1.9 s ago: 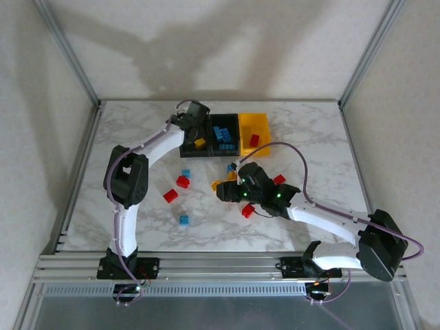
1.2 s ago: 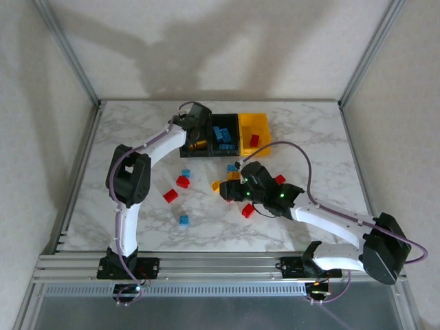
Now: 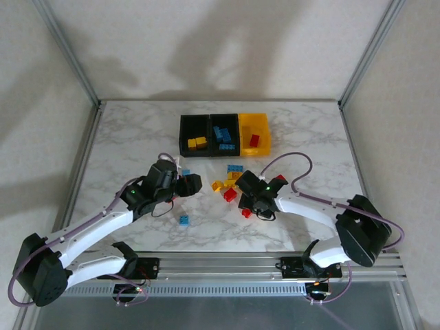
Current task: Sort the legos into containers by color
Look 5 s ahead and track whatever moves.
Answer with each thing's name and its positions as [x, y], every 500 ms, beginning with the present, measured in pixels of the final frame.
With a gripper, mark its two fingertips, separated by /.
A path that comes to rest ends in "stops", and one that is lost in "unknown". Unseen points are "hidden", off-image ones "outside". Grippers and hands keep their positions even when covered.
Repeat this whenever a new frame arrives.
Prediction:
red brick: [247, 210] [248, 212] hidden hidden hidden [246, 137] stops
robot's left gripper: [185, 182]/[199, 180] [185, 184]/[198, 181] [188, 181]/[201, 178] [197, 170]/[210, 166] [197, 171]/[210, 167] [198, 171]/[211, 167] [196, 172]/[209, 168] [188, 182]/[202, 178] [203, 187]/[217, 185] [215, 182]/[229, 181] [216, 182]/[232, 181]
robot's right gripper: [246, 204]/[261, 210] [246, 209]/[254, 212] [249, 183]/[257, 186] [258, 135]/[265, 138] [251, 127]/[259, 130] [247, 129]/[256, 132] [248, 123]/[259, 127] [248, 161]/[261, 164] [253, 179]/[265, 182] [258, 183]/[271, 187] [259, 186]/[271, 190]

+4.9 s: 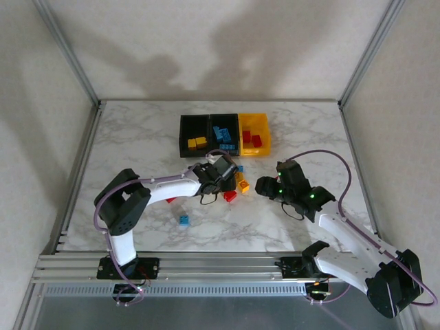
robot's left gripper: [215, 183]/[231, 182] [212, 182]/[225, 180] [208, 183]/[220, 181] [201, 184]/[213, 183] [203, 187]/[216, 185] [204, 186]/[213, 185] [200, 179]/[209, 177] [189, 145]/[197, 143] [191, 133]/[199, 131] stops
robot's right gripper: [259, 185]/[271, 189] [259, 187]/[271, 191] [259, 187]/[271, 191] [258, 186]/[270, 190] [258, 186]/[270, 190] [258, 186]/[271, 190] [250, 184]/[261, 187] [244, 184]/[255, 186] [241, 183]/[252, 185] stops

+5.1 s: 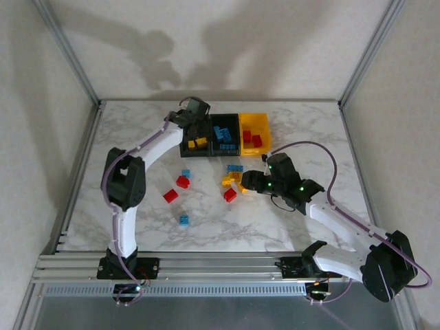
oblong yellow brick: [228, 181] [228, 181] [228, 181] [228, 181] hidden hidden hidden hidden hidden [201, 135] [201, 135]
robot's left gripper: [190, 133]/[203, 131] [188, 164]/[203, 161] [185, 182]/[199, 179] [210, 181]/[225, 178] [221, 179]/[234, 178] [221, 180]/[227, 179] [199, 163]/[206, 162] [193, 131]/[199, 129] [196, 126]/[203, 125] [193, 125]/[204, 123] [193, 140]/[206, 138]
robot's right gripper: [243, 179]/[255, 182] [245, 176]/[258, 181] [243, 176]/[256, 181] [249, 184]/[262, 188] [259, 190]/[272, 194] [257, 191]/[270, 195] [236, 189]/[248, 191] [232, 183]/[244, 185] [232, 181]/[244, 183] [233, 180]/[245, 182] [241, 178]/[255, 181]

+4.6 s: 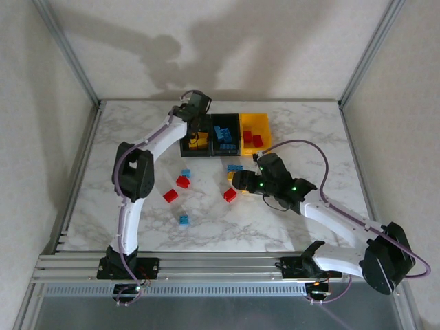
robot's left gripper: [192, 125]/[203, 123] [194, 148]/[207, 146] [198, 176]/[212, 174] [223, 181]/[238, 181] [236, 181]/[252, 183] [239, 183]/[249, 185] [226, 169]/[236, 169] [194, 148]/[204, 147] [196, 127]/[205, 125] [193, 129]/[202, 127] [193, 127]/[206, 124]
robot's right gripper: [234, 179]/[247, 181] [242, 178]/[256, 181] [244, 179]/[257, 183] [269, 186]/[282, 193] [276, 189]/[288, 197] [278, 191]/[290, 199] [260, 188]/[272, 193] [229, 176]/[241, 179] [226, 173]/[238, 175] stops

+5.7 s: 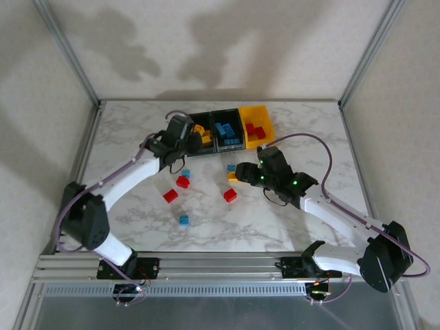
red brick: [230, 195] [230, 195] [230, 195] [230, 195] hidden hidden hidden [252, 133] stops
robot's left gripper: [183, 143]/[197, 140] [175, 171]/[189, 167] [173, 181]/[187, 176] [175, 183]/[188, 178] [175, 184]/[188, 179] [179, 183]/[192, 179] [187, 178]/[199, 173] [189, 178]/[201, 173] [189, 178]/[201, 174] [179, 181]/[192, 176] [168, 170]/[183, 167]
robot's right gripper: [239, 170]/[251, 173] [241, 168]/[255, 172] [229, 186]/[244, 186] [221, 193]/[236, 191] [220, 197]/[228, 195] [224, 176]/[233, 175] [250, 129]/[259, 131] [253, 125]/[261, 128] [251, 128]/[262, 131] [251, 128]/[263, 132] [239, 178]/[251, 178]

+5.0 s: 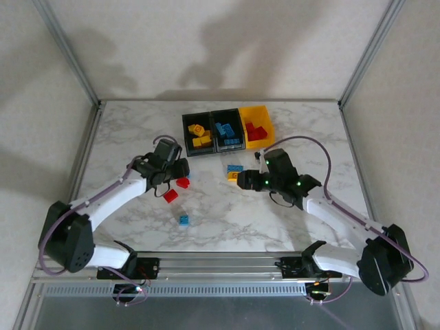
red brick: [183, 181] [183, 181] [183, 181] [183, 181] hidden hidden hidden hidden hidden hidden [257, 129]
robot's left gripper: [168, 170]/[183, 167] [174, 173]/[189, 173] [177, 176]/[192, 177] [177, 179]/[189, 180] [177, 182]/[186, 183] [180, 174]/[189, 175] [207, 159]/[216, 159] [240, 140]/[249, 139] [255, 131]/[263, 130] [254, 131]/[266, 129] [238, 139]/[252, 137]
robot's right gripper: [239, 179]/[251, 179] [230, 189]/[242, 187] [230, 190]/[242, 189] [231, 191]/[242, 190] [231, 191]/[243, 190] [245, 178]/[258, 179] [262, 169]/[274, 173] [272, 179]/[283, 186] [271, 180]/[283, 187] [272, 180]/[283, 187] [272, 167]/[284, 174]

